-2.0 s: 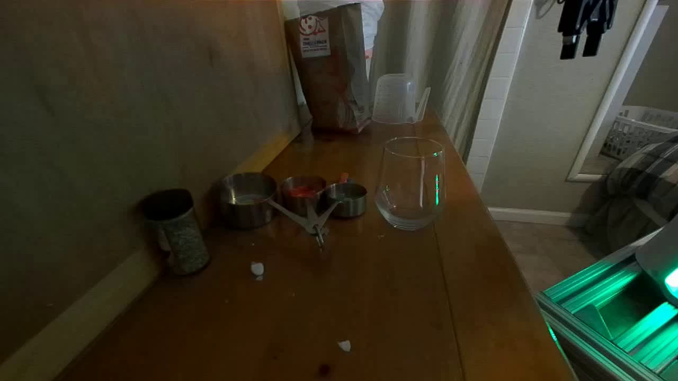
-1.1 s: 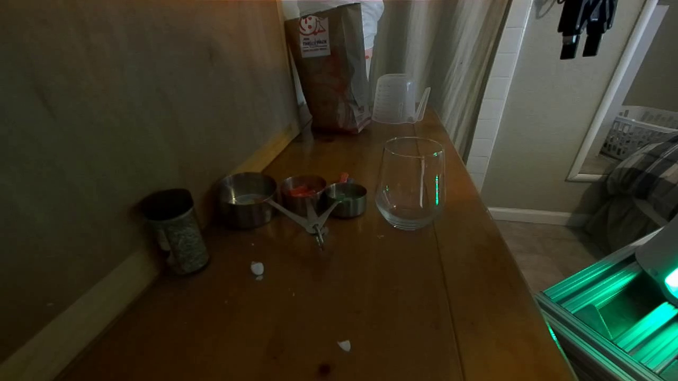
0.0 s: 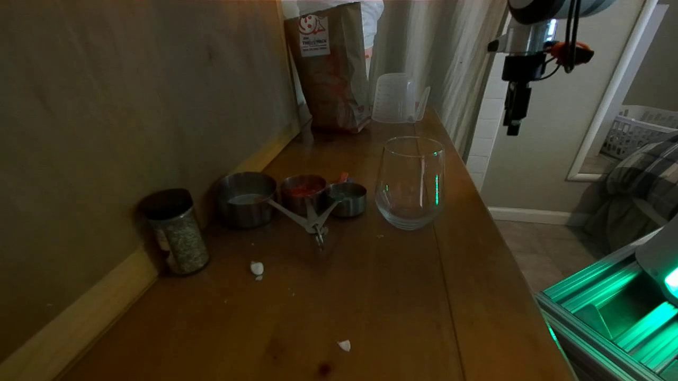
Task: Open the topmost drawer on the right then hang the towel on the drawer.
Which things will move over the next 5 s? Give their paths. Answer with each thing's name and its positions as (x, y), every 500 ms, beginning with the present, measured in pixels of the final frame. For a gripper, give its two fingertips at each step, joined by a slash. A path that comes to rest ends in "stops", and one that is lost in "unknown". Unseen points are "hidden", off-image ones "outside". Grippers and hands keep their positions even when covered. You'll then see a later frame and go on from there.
gripper: (508, 126)/(512, 135) (498, 134)/(503, 144) (477, 140)/(483, 149) (474, 159)/(483, 168) (461, 171)/(472, 180) (453, 183)/(462, 193) (444, 189)/(451, 199) (436, 192)/(442, 202) (428, 191)/(433, 200) (428, 193)/(432, 200) (429, 195)/(435, 205)

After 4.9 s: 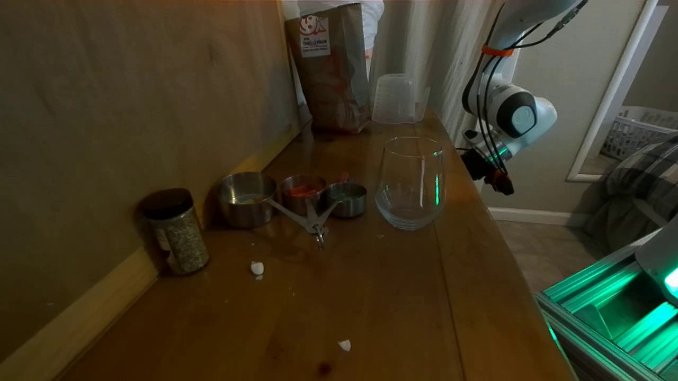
gripper: (428, 194)/(434, 203) (429, 197)/(435, 205) (429, 197)/(432, 202) (430, 197)/(433, 202) (440, 197)/(443, 202) (461, 199)/(464, 204) (474, 199)/(478, 205) (482, 199)/(486, 206) (488, 200)/(492, 206) (510, 185)/(515, 197) (511, 165)/(516, 180)

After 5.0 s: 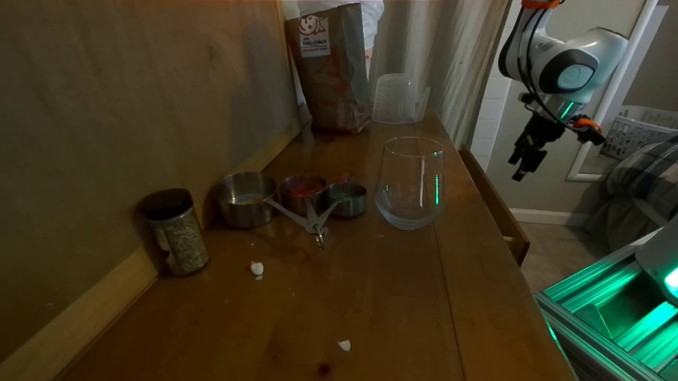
gripper: (511, 165)/(516, 180) (512, 147)/(513, 164) (515, 137)/(513, 156) (504, 140)/(505, 159) (486, 153)/(493, 172) (471, 158)/(480, 174) (466, 165)/(475, 179) (466, 166)/(475, 180) (465, 170)/(475, 184) (460, 183)/(471, 195) (456, 191)/(466, 202)

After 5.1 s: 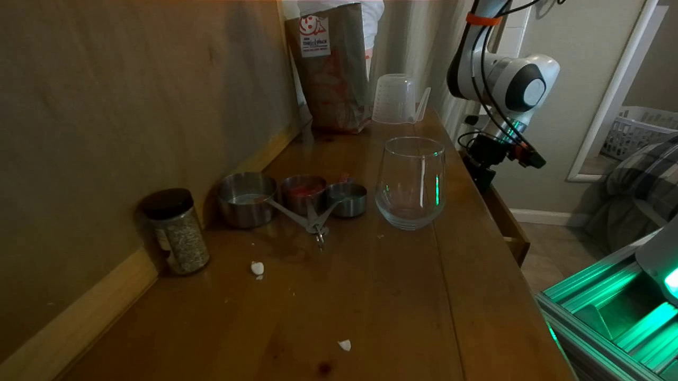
gripper: (454, 193)/(463, 205) (447, 199)/(456, 211) (445, 206)/(453, 218) (445, 211)/(454, 223) (447, 213)/(454, 226) (448, 214)/(455, 228) (448, 214)/(454, 228) (448, 219)/(451, 227) (449, 222)/(449, 223) (453, 216)/(453, 217) (460, 199)/(460, 200)

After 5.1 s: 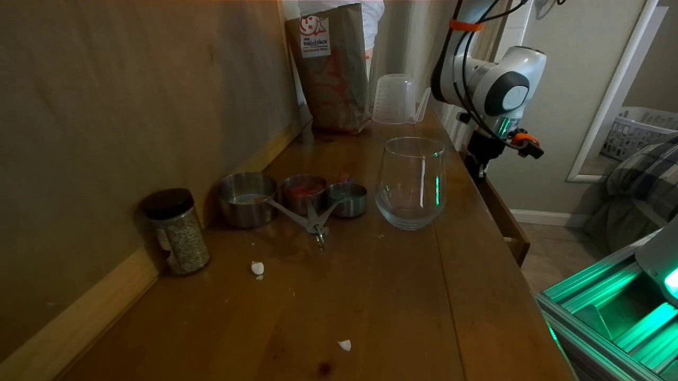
light blue towel: hidden (479, 185) (483, 178) (487, 173) (491, 172) (497, 171) (501, 173) (497, 177) (487, 183) stops
gripper: (463, 193)/(463, 194) (478, 175)/(478, 176) (490, 167)/(490, 167) (499, 158)/(499, 159) (506, 156)/(506, 157) (523, 151)/(523, 152) (528, 156)/(527, 159) (529, 152)/(523, 164) (530, 147)/(525, 164) (527, 148)/(533, 161) (526, 127)/(531, 138)

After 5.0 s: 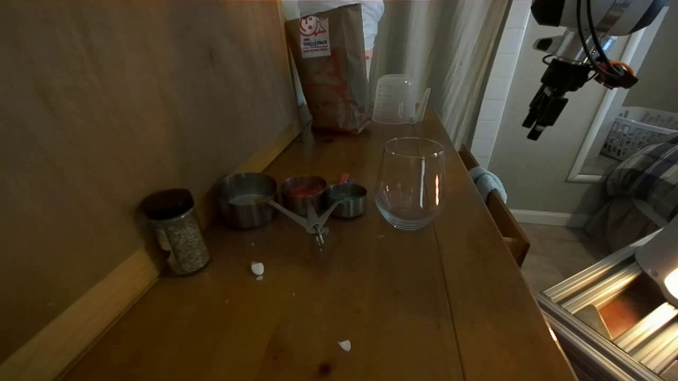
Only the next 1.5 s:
gripper: (526, 127)/(531, 138) (520, 93)/(522, 104) (525, 54)/(528, 62) (533, 32)/(537, 39)

